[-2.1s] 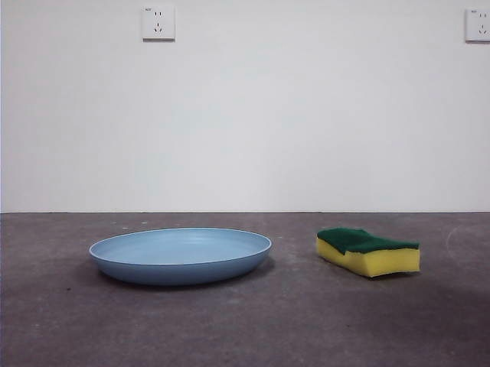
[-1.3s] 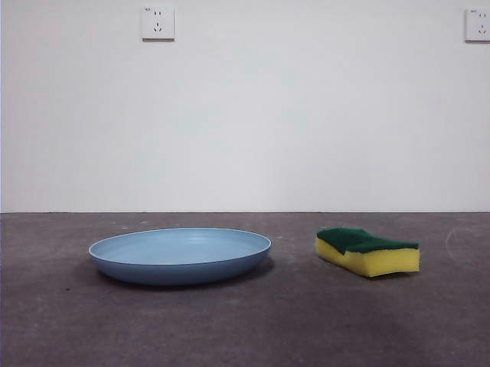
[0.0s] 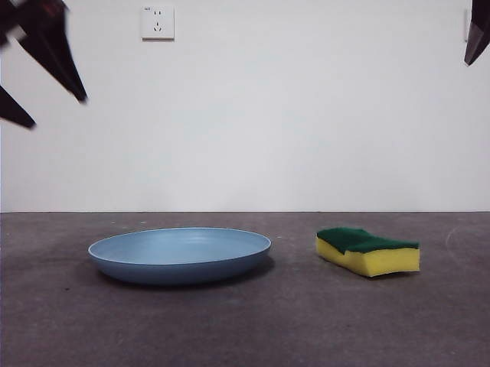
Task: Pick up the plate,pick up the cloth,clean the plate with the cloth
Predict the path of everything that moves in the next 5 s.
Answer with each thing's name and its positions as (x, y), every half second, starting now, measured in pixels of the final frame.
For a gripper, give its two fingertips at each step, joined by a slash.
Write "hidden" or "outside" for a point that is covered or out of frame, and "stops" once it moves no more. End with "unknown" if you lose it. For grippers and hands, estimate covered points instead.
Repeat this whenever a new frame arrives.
blue plate: (180, 255) (180, 255) (184, 255) (187, 204) (169, 112) (152, 91) (147, 99) (174, 123) (243, 129) (272, 116) (268, 114)
yellow and green sponge: (367, 252) (367, 252) (367, 252) (367, 252) (367, 252) (367, 252) (367, 241) (338, 164) (277, 86) (276, 103) (283, 98)
left gripper: (34, 126)/(84, 102) (87, 218)/(136, 206) (98, 254)/(133, 249) (117, 193)/(126, 196) (102, 95)/(110, 97) (85, 72)/(93, 75) (81, 76)/(89, 79) (106, 99)/(114, 102) (166, 111)/(174, 113) (190, 101)/(198, 103) (187, 100)/(195, 102)
right gripper: (467, 64)/(488, 88) (467, 64)/(488, 88) (458, 58)/(488, 84) (408, 59)/(464, 89) (343, 134)/(408, 153) (329, 235)/(387, 231) (343, 251)/(380, 242) (326, 175)/(341, 169) (264, 98)/(278, 92) (265, 116)/(280, 110) (274, 110)/(288, 104)

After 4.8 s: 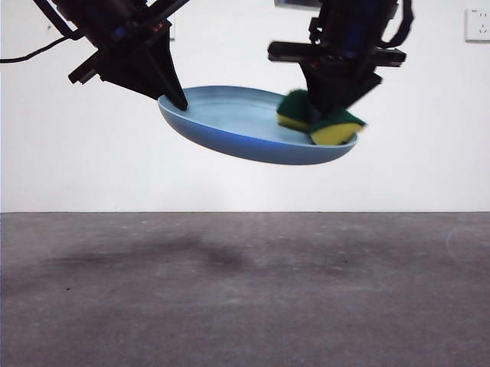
blue plate: (258, 125) (273, 110) (262, 132) (233, 149) (181, 241) (173, 256) stops
yellow and green sponge: (320, 119) (264, 89) (323, 125) (286, 15) hidden (386, 3) (361, 168) (352, 243) (351, 252) stops
left gripper: (177, 108)/(185, 109) (192, 97)/(200, 99) (177, 114)/(185, 116) (159, 123)/(167, 126) (116, 215)/(124, 219) (89, 252)/(117, 258) (78, 78)/(132, 63) outside outside outside outside
right gripper: (312, 130)/(326, 124) (254, 100)/(268, 95) (315, 139)/(328, 132) (274, 18)/(289, 15) outside (365, 9)/(384, 4) (347, 180)/(363, 173) (325, 249)/(374, 243) (358, 90)/(382, 91) outside outside

